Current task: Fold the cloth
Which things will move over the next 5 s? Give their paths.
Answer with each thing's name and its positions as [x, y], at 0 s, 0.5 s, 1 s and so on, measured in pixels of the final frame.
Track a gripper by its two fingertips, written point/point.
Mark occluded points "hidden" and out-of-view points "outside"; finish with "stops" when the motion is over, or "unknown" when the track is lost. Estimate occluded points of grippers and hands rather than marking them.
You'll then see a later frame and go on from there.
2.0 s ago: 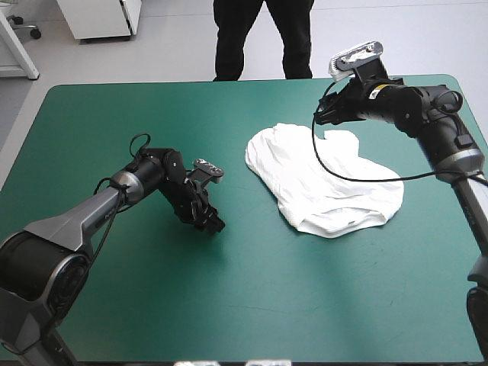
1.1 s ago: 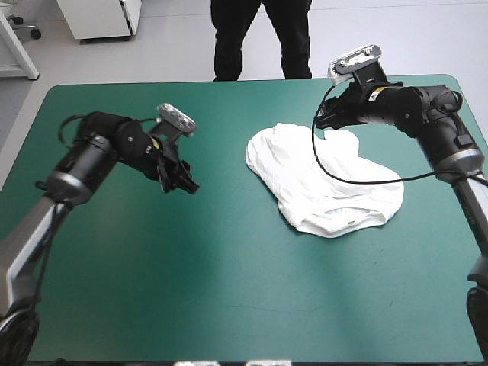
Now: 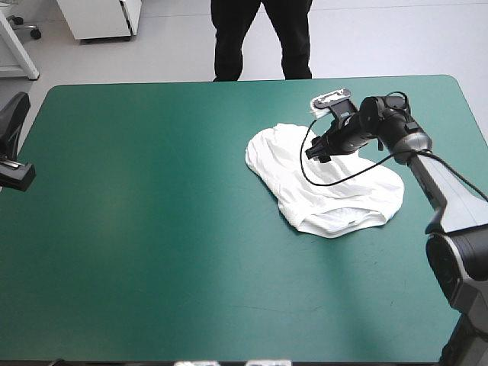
white T-shirt: [321, 180] [320, 180] [249, 219] [232, 229] stops
left gripper: [26, 93]/[22, 95] [49, 87]/[45, 89] [52, 116]/[49, 118] [50, 128]/[47, 130] [87, 173]/[83, 213] [125, 193]/[116, 224] [162, 213]/[149, 234] [169, 222]/[159, 239] [164, 230]/[160, 235] stops
right gripper: [312, 146]/[323, 162] [300, 156]/[309, 171] [233, 197]/[244, 207] [220, 191]/[233, 206] [298, 157]/[316, 181] [319, 158]/[336, 184] [338, 160]/[355, 189] [313, 187]/[329, 211] [295, 201]/[308, 220] [289, 209]/[301, 226] [294, 216]/[299, 222]

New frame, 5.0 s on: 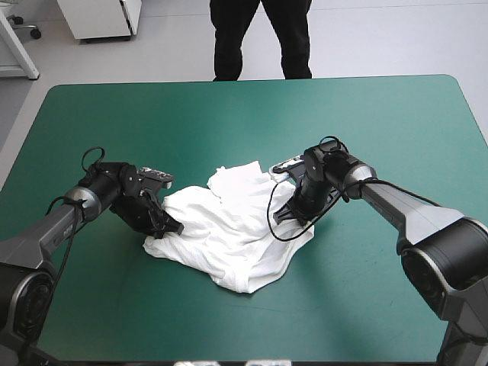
white T-shirt: [232, 227] [232, 197] [233, 141] [235, 166] [241, 190] [246, 214] [248, 223] stops
left gripper: [164, 230]/[160, 235] [153, 191]/[150, 197] [70, 101]/[67, 107] [44, 102]/[41, 109] [104, 124]/[101, 130] [165, 146]/[162, 151] [189, 147]/[178, 159] [188, 178]/[172, 196] [186, 222]/[168, 247] [183, 236]/[164, 261] [180, 233]/[160, 255]
right gripper: [295, 217]/[299, 221] [307, 158]/[311, 163] [399, 48]/[401, 55] [446, 67]/[448, 73] [400, 99]/[404, 104] [355, 131]/[359, 135] [342, 116]/[351, 132] [352, 131]/[363, 155] [363, 166]/[375, 193] [364, 180]/[378, 208] [360, 182]/[374, 209]

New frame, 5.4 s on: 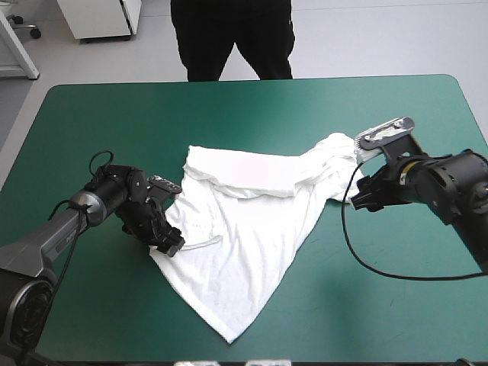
white T-shirt: [248, 223] [249, 222] [249, 221] [251, 204] [254, 186] [272, 141] [290, 165] [288, 205] [278, 220] [270, 232] [269, 230]
left gripper: [178, 231]/[158, 250] [168, 240]/[163, 246] [168, 239]/[163, 244] [165, 212]/[161, 218] [162, 185]/[158, 191] [128, 120]/[125, 126] [78, 104]/[75, 110] [90, 130]/[87, 136] [140, 153]/[136, 158] [178, 166]/[173, 173] [172, 140]/[162, 155]
right gripper: [358, 183]/[372, 210] [333, 182]/[344, 201] [347, 181]/[354, 200] [351, 151]/[356, 165] [355, 122]/[358, 130] [411, 45]/[415, 51] outside outside outside [327, 121]/[330, 128] [338, 105]/[346, 122]

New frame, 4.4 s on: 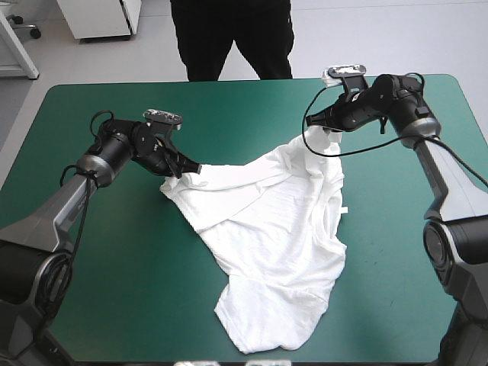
white T-shirt: [270, 233] [269, 230] [268, 229] [268, 229] [268, 229] [269, 227] [270, 223] [276, 196] [287, 126] [297, 133] [291, 172]
left gripper: [179, 172]/[175, 176] [173, 145]/[164, 159] [165, 125]/[152, 147] [149, 131]/[136, 157] [153, 137]/[141, 161] [165, 147]/[154, 166] [170, 160]/[162, 172] [164, 142]/[161, 147] [137, 79]/[135, 85] [93, 75]/[91, 80] [107, 126]/[105, 132]
right gripper: [324, 124]/[327, 129] [336, 108]/[343, 123] [344, 110]/[354, 134] [336, 191]/[345, 217] [324, 230]/[332, 255] [319, 240]/[326, 256] [327, 246]/[330, 251] [346, 200]/[349, 206] [396, 86]/[398, 92] [444, 56]/[447, 63] [392, 104]/[395, 111]

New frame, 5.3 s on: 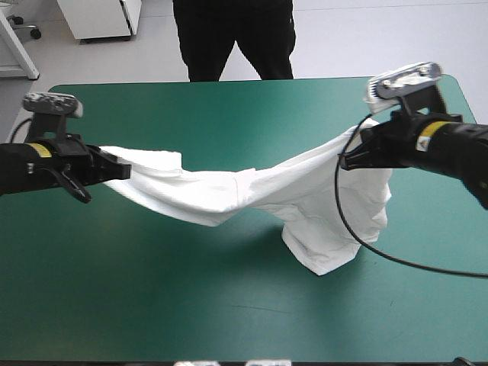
white T-shirt: [287, 195] [274, 208] [274, 206] [272, 204] stops
left gripper: [116, 158]/[114, 163] [147, 174]/[143, 179] [149, 171]/[145, 177] [135, 158]/[127, 174] [129, 152]/[117, 178] [146, 177]/[132, 203] [148, 190]/[136, 212] [145, 188]/[136, 204] [145, 187]/[140, 195] stops
right gripper: [361, 133]/[363, 140] [305, 151]/[308, 156] [305, 153]/[309, 158] [326, 135]/[335, 151] [354, 139]/[367, 166] [383, 184]/[395, 217] [388, 193]/[400, 226] [387, 193]/[400, 226] [386, 193]/[398, 226] [371, 200]/[382, 230] [348, 212]/[357, 235]

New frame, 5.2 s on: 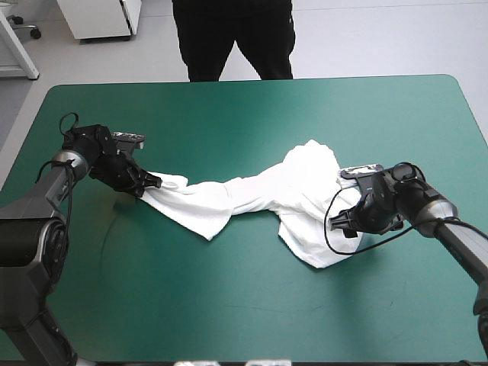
white T-shirt: [271, 201] [274, 177] [277, 153] [278, 139] [281, 176] [266, 191] [250, 196] stops
left gripper: [145, 188]/[142, 193] [132, 158]/[130, 164] [120, 129]/[118, 134] [81, 78]/[80, 84] [25, 89]/[24, 96] [74, 105]/[72, 110] [140, 116]/[137, 122] [169, 129]/[158, 145] [185, 143]/[170, 168] [201, 199]/[184, 223] [207, 223]/[189, 245]
right gripper: [341, 216]/[349, 237] [365, 175]/[371, 190] [388, 134]/[392, 144] [451, 80]/[454, 87] outside outside [329, 122]/[333, 130] [337, 109]/[345, 130] [372, 98]/[380, 125] [391, 124]/[399, 156] [395, 146]/[405, 178]

